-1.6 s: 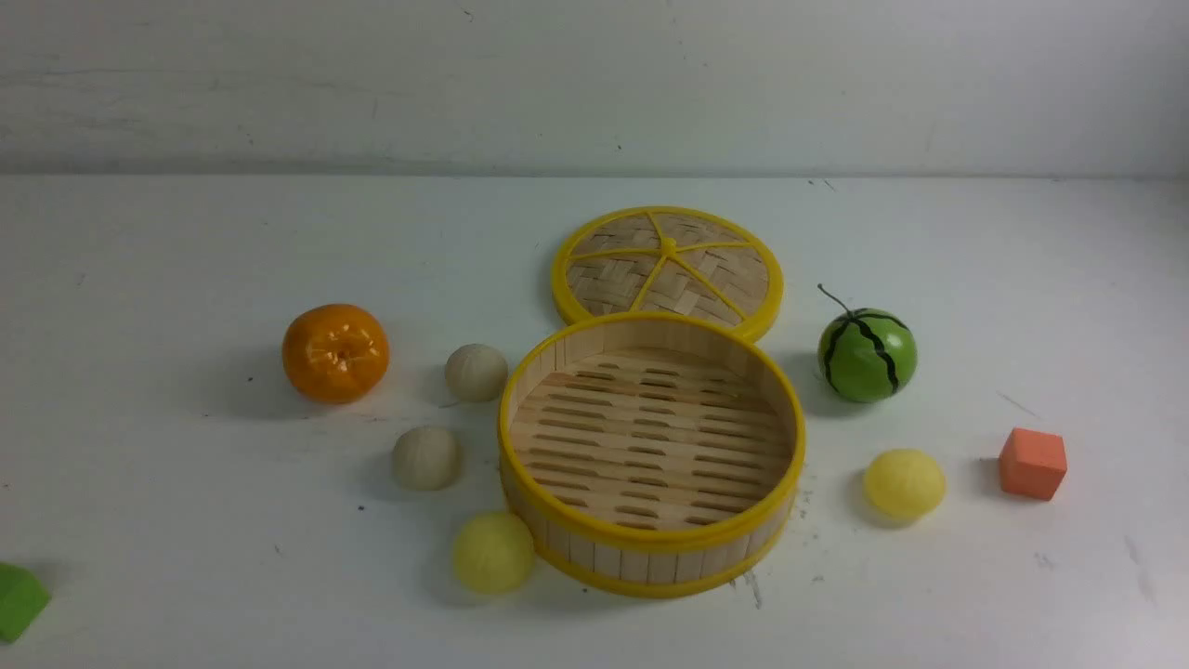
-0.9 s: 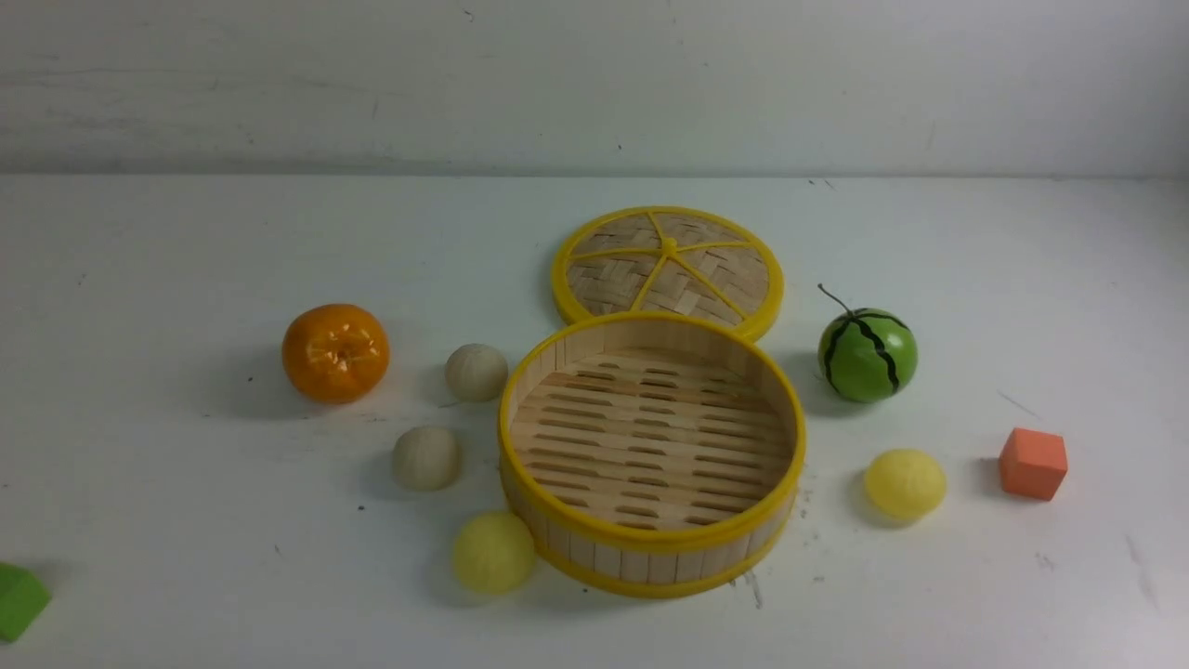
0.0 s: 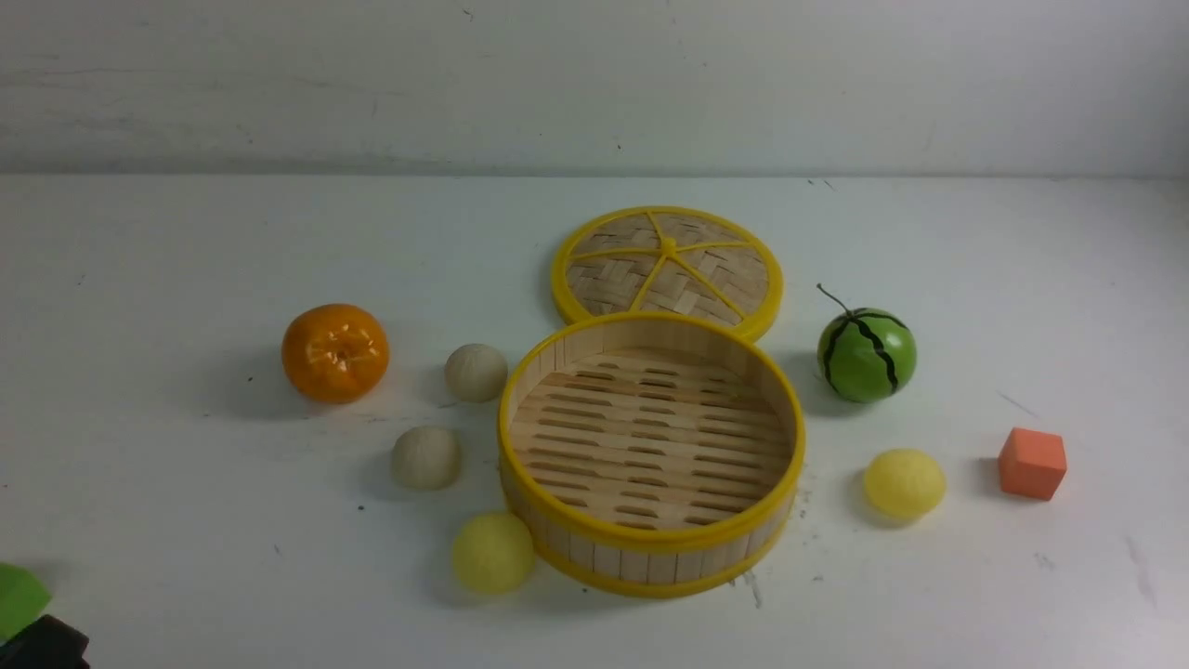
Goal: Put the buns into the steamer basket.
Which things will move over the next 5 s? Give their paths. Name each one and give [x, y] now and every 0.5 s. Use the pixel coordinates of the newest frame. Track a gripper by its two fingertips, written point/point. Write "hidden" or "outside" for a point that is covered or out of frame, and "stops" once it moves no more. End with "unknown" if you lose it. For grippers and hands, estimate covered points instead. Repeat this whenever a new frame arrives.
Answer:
yellow bun: [494, 554] [494, 554] [494, 554] [494, 554] [493, 554] [490, 554] [489, 553] [509, 543] [555, 520] [600, 497] [635, 485]
robot's left gripper: [53, 667]/[67, 645] [131, 613]/[131, 613] [354, 534]/[354, 534] [490, 525]/[491, 525] [478, 523]/[510, 540] [484, 525]/[514, 543] [488, 537]/[510, 549] [484, 519]/[484, 519] [519, 419]/[519, 419] [623, 426]/[623, 426] [615, 456]/[645, 473]

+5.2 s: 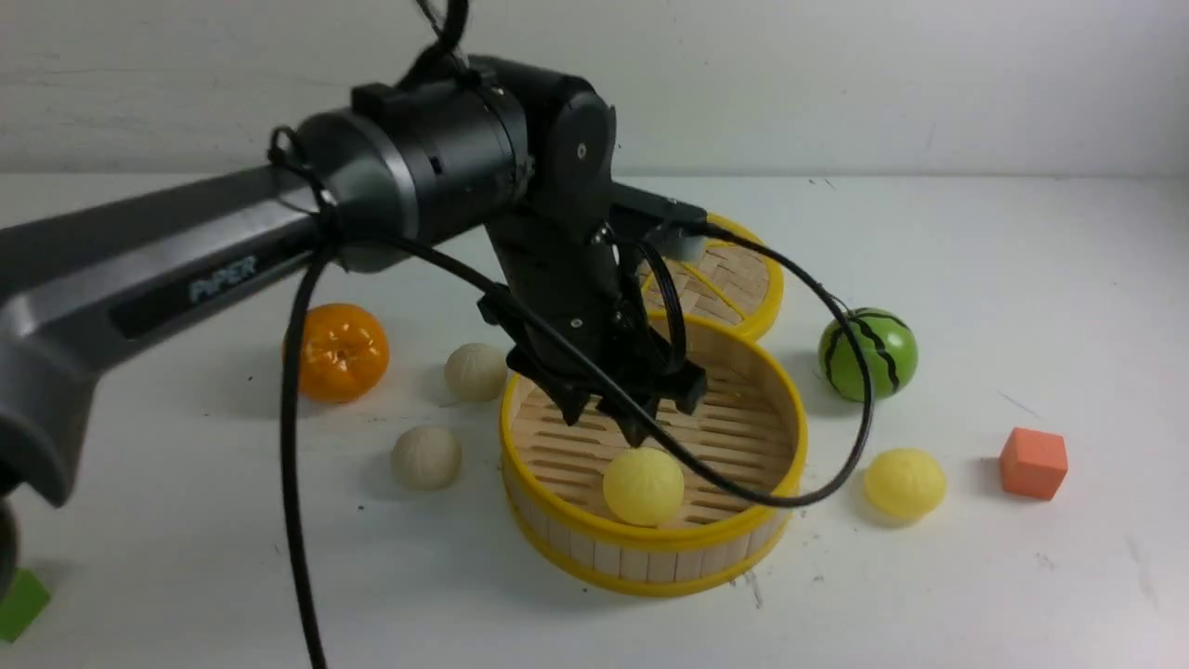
white bun: [427, 457] [427, 457] [427, 457] [492, 414] [557, 370] [591, 361] [582, 394] stops
robot's left gripper: [585, 406]/[641, 433] [394, 391]/[395, 391] [405, 415]/[441, 425] [412, 439]/[440, 447] [436, 356]/[437, 356] [590, 369]/[590, 369] [556, 335]/[609, 352] [474, 307]/[497, 312] [477, 328]/[506, 336] [468, 316]/[496, 325] [469, 336]/[497, 345]

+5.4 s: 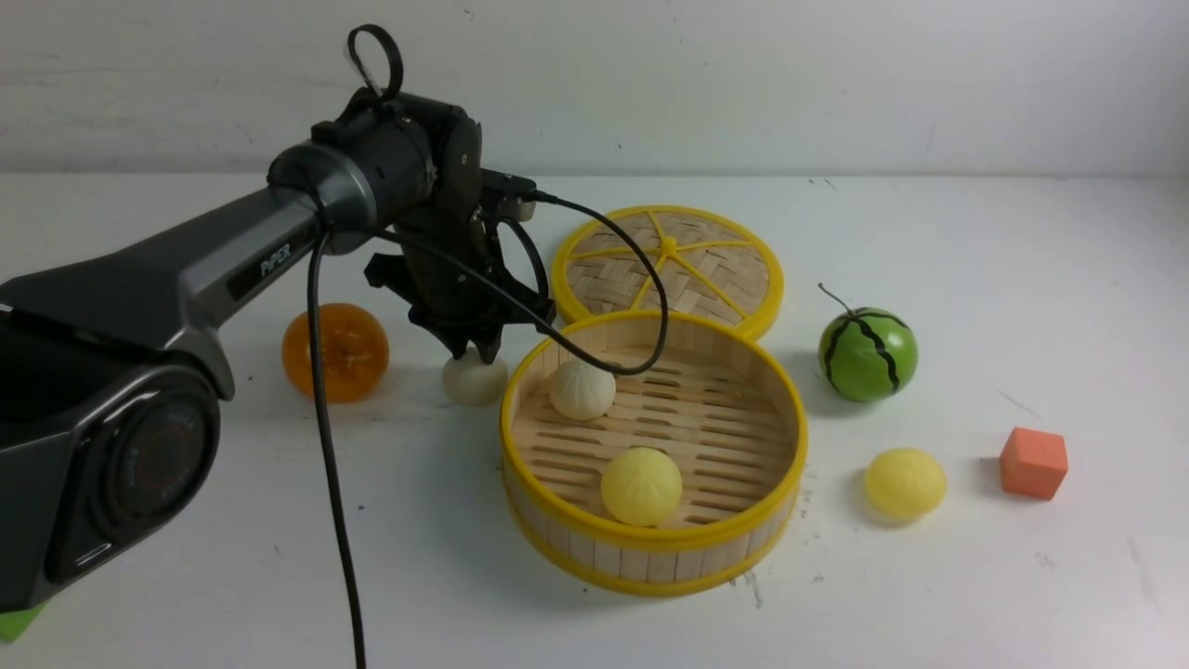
white bun: [474, 375] [464, 359] [650, 359] [668, 382] stops
robot's left gripper: [466, 344]/[493, 352] [471, 326]/[471, 326] [658, 327]/[659, 327] [670, 349]/[696, 363] [609, 228]/[637, 237] [386, 313]/[386, 314] [245, 660]/[245, 660] outside stops
robot's right gripper: outside outside outside outside outside outside outside outside [1007, 486]/[1047, 489] [883, 440]/[919, 435] [888, 461]/[922, 458]

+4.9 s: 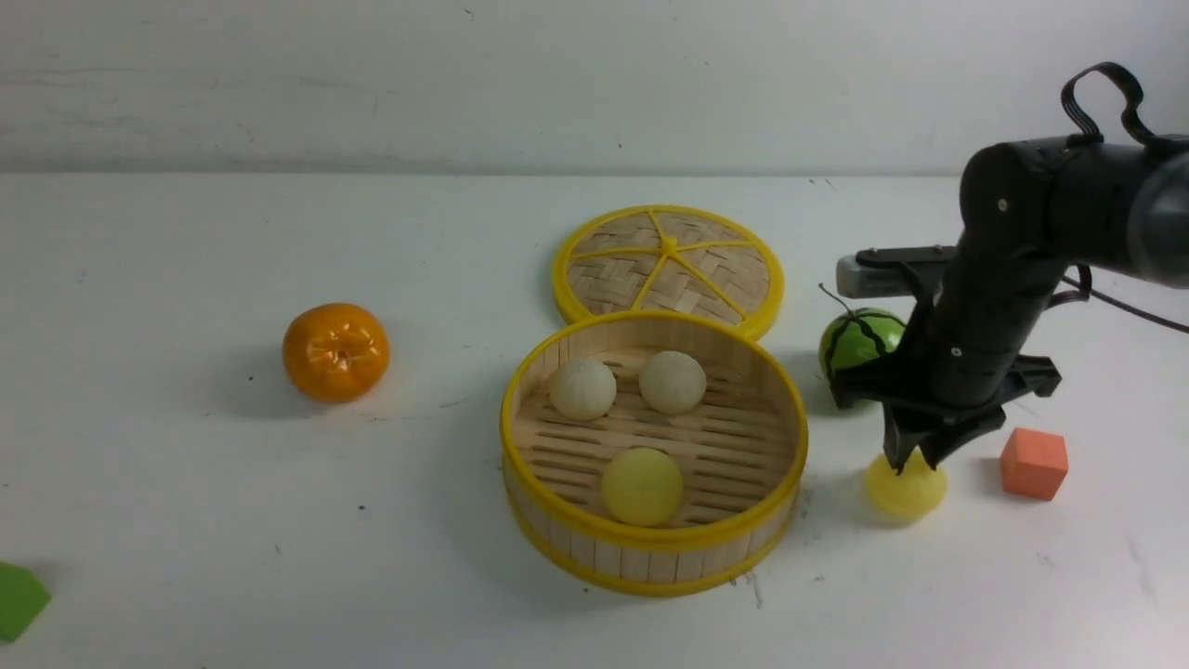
yellow bun: [903, 485] [906, 483] [863, 455] [757, 418] [737, 439] stops
robot's left gripper: outside outside outside outside outside outside outside outside outside outside [51, 664]/[51, 664]
robot's right gripper: [887, 457]/[921, 454] [894, 464]/[913, 462] [878, 388]/[879, 388] [740, 411]/[742, 410] [716, 397]/[775, 388] [962, 429]/[963, 429] [1123, 562]/[1123, 562] outside outside stops

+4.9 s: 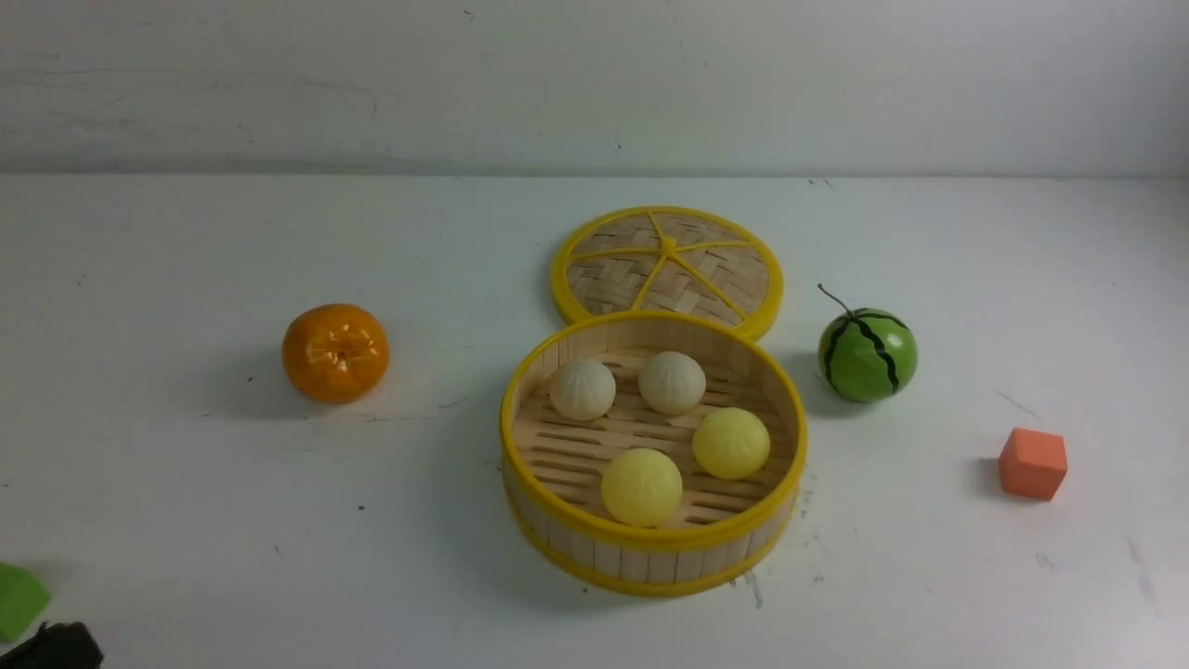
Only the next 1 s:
robot's left gripper: [85, 644]/[96, 645] outside outside

